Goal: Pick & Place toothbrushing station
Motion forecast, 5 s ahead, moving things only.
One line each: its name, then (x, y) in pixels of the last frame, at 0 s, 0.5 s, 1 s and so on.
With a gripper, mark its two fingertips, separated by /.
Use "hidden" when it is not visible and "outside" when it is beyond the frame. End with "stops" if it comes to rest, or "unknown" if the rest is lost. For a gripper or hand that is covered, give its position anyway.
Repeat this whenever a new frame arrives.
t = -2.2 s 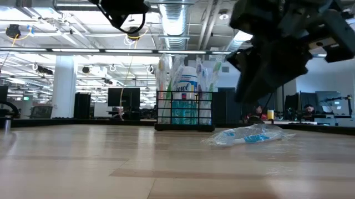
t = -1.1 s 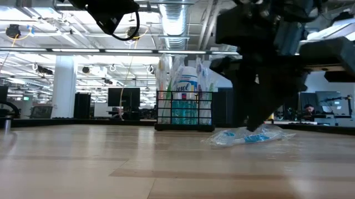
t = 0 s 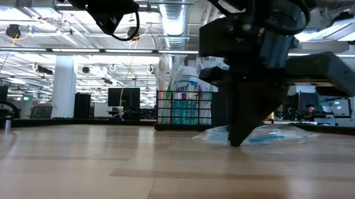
blue toothbrush in clear wrapper: (255, 135) (230, 116) (212, 57) (205, 36) (203, 25) (203, 21) (206, 29) (209, 38) (201, 56) (204, 50) (201, 65)
robot's left gripper: (138, 8)/outside (137, 7)/outside (134, 1)/outside stops
robot's right gripper: (233, 143)/(232, 143) (207, 119)/(207, 119) (189, 48)/(189, 48) (186, 15)/(186, 15) (181, 1)/(181, 1) outside (196, 9)/(196, 9) (205, 20)/(205, 20) (197, 37)/(197, 37) (200, 33)/(200, 33) (196, 47)/(196, 47)

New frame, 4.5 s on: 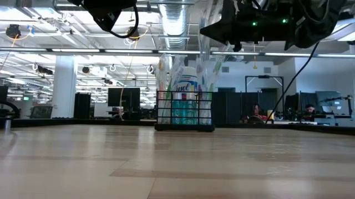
blue toothbrush in clear wrapper: (204, 50) (201, 65) (199, 78) (199, 85) (199, 87) (200, 90) stops
robot's left gripper: (135, 1)/outside (135, 2)/outside (134, 2)/outside (132, 15)/(127, 5) (134, 12)/(129, 2) stops
robot's right gripper: (200, 33)/(200, 33) (196, 47)/(196, 47) (192, 61)/(192, 61) (192, 67)/(192, 67) (194, 73)/(194, 73) (195, 76)/(195, 76) (196, 78)/(196, 78) (196, 80)/(196, 80) (194, 80)/(198, 81) (193, 70)/(200, 72) (200, 55)/(207, 58)

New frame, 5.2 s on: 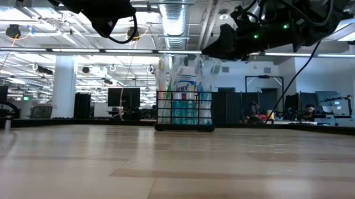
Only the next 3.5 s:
robot's left gripper: (135, 11)/(130, 1) (135, 11)/(130, 1) (133, 17)/(129, 9) (118, 23)/(116, 18) (121, 22)/(117, 17) (113, 21)/(110, 16) (107, 30)/(105, 25) unknown
robot's right gripper: (202, 53)/(208, 56) (202, 51)/(209, 54) (211, 23)/(213, 30) (235, 33)/(234, 39) (234, 46)/(236, 49) (240, 54)/(242, 57) (252, 58)/(253, 62) unknown

